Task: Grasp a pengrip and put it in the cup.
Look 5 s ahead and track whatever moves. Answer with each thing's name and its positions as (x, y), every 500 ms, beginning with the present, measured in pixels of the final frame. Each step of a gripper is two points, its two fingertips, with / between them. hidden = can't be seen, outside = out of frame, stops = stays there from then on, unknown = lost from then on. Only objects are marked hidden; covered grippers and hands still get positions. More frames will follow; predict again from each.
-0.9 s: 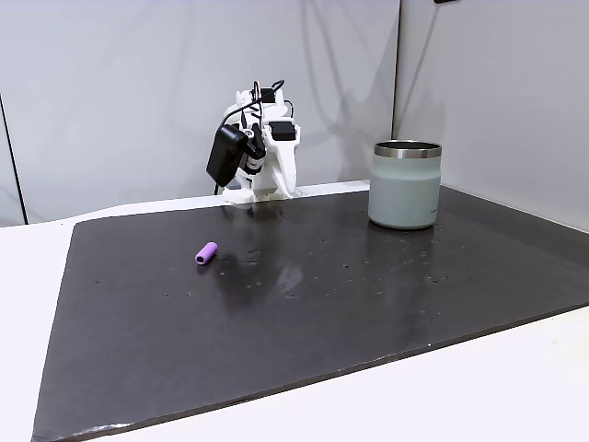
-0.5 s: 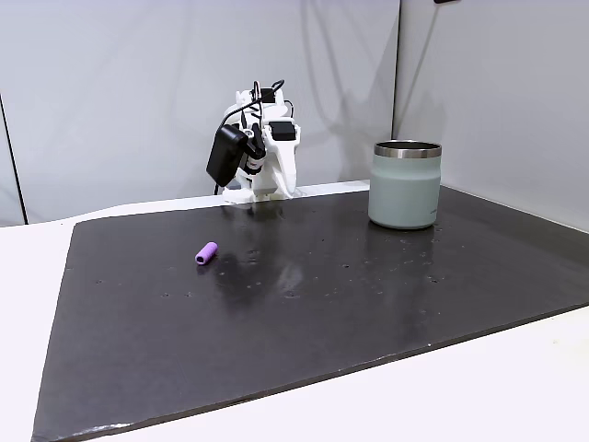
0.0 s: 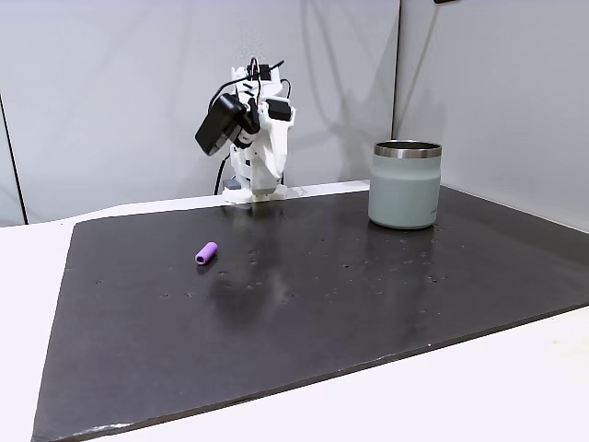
purple pen grip: (206, 253) (206, 253) (206, 253) (206, 253) (206, 253) (206, 253) (206, 253) (201, 253) (200, 251) (245, 201) (325, 140)
white robot gripper: (276, 180)/(281, 178) (232, 150)/(240, 148) (194, 145)/(211, 144) (179, 175)/(212, 176) (196, 215)/(241, 216) (200, 242)/(246, 242) (179, 247)/(227, 249) (186, 255)/(213, 256) (193, 256)/(207, 256) (240, 208)/(252, 206) (321, 146)/(332, 143)

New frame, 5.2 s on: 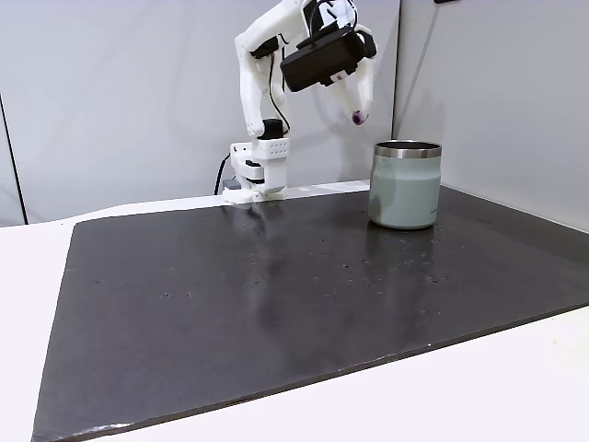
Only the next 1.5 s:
purple pen grip: (358, 118) (391, 118) (403, 121) hidden
white robot gripper: (354, 122)/(364, 119) (387, 122)/(397, 120) (396, 125)/(412, 118) (397, 126)/(432, 110)

